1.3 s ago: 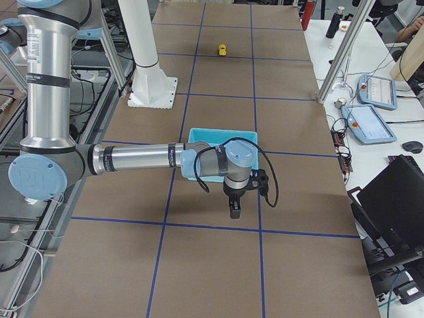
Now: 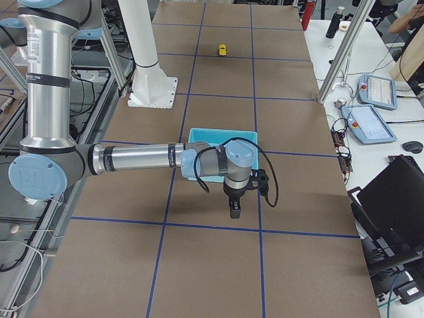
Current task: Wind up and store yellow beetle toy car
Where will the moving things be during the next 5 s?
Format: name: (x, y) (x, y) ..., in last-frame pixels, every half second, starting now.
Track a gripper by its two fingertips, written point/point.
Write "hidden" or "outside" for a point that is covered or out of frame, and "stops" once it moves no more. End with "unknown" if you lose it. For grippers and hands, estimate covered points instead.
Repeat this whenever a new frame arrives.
robot's left gripper: outside/(236, 3) (236, 13)/(229, 16) (221, 29)/(209, 31) (216, 33)/(202, 33) (219, 33)/(206, 31) (230, 38)/(217, 37) (231, 43)/(219, 42) (231, 47)/(219, 46) (231, 49)/(219, 49) (229, 51)/(218, 49) (228, 51)/(216, 49)

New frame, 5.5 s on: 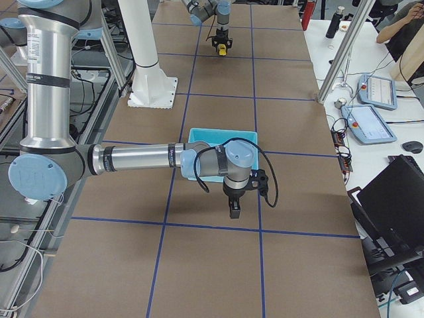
yellow beetle toy car: (222, 50) (223, 50) (223, 51) (224, 51) (227, 58) (228, 62) stops
robot's left gripper: (227, 51)/(217, 50) (225, 52)/(219, 51) (226, 51)/(219, 50) (229, 54)/(222, 54) (233, 61)/(226, 61) (232, 64)/(225, 64) stops

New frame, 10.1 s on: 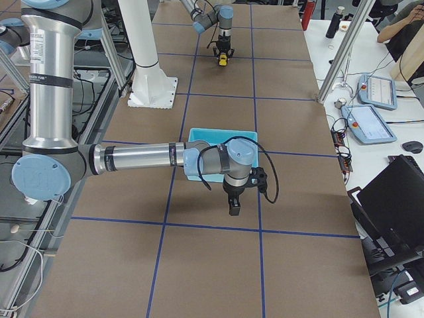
yellow beetle toy car: (223, 60) (222, 59) (221, 58) (221, 58) (221, 57) (220, 56) (220, 56) (219, 55) (219, 55) (219, 55) (216, 73)
robot's left gripper: (227, 62)/(220, 61) (226, 62)/(219, 61) (225, 61)/(218, 60) (224, 60)/(218, 59) (225, 59)/(218, 59) (224, 59)/(218, 58) (224, 58)/(217, 57) (224, 57)/(217, 56) (223, 57)/(216, 56) (224, 56)/(216, 55) (232, 47)/(220, 46)

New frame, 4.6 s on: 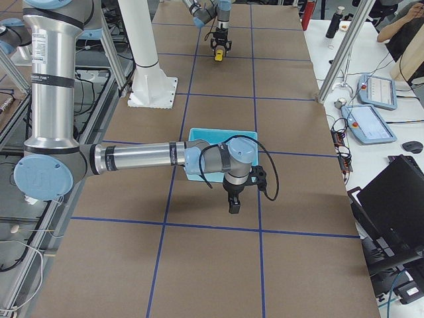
yellow beetle toy car: (219, 55) (215, 76) (212, 97) (210, 112) (209, 115) (209, 119) stops
robot's left gripper: (225, 55)/(216, 54) (234, 44)/(221, 43) (241, 25)/(230, 27) (240, 2)/(234, 8) outside outside stops
robot's right gripper: (228, 191)/(231, 211) (228, 191)/(231, 212) (229, 190)/(232, 211) (229, 190)/(233, 210) (234, 181)/(239, 200) (247, 149)/(258, 165) (228, 108)/(243, 119) (210, 102)/(227, 106) (203, 112)/(219, 113) (201, 115)/(217, 116) (203, 115)/(219, 116)

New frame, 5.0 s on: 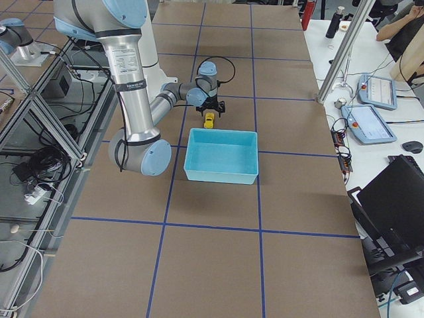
yellow beetle toy car: (209, 121) (209, 121) (209, 121) (209, 119) (210, 117) (212, 119) (215, 122) (216, 131) (216, 143) (216, 155) (215, 161)
robot's right gripper: (203, 115)/(219, 116) (203, 117)/(218, 118) (202, 118)/(217, 119) (204, 119)/(213, 119) (208, 113)/(216, 114) (217, 102)/(226, 103) (214, 116)/(223, 116) (213, 140)/(222, 140) (216, 152)/(224, 152) (212, 157)/(220, 157) (208, 155)/(222, 156)

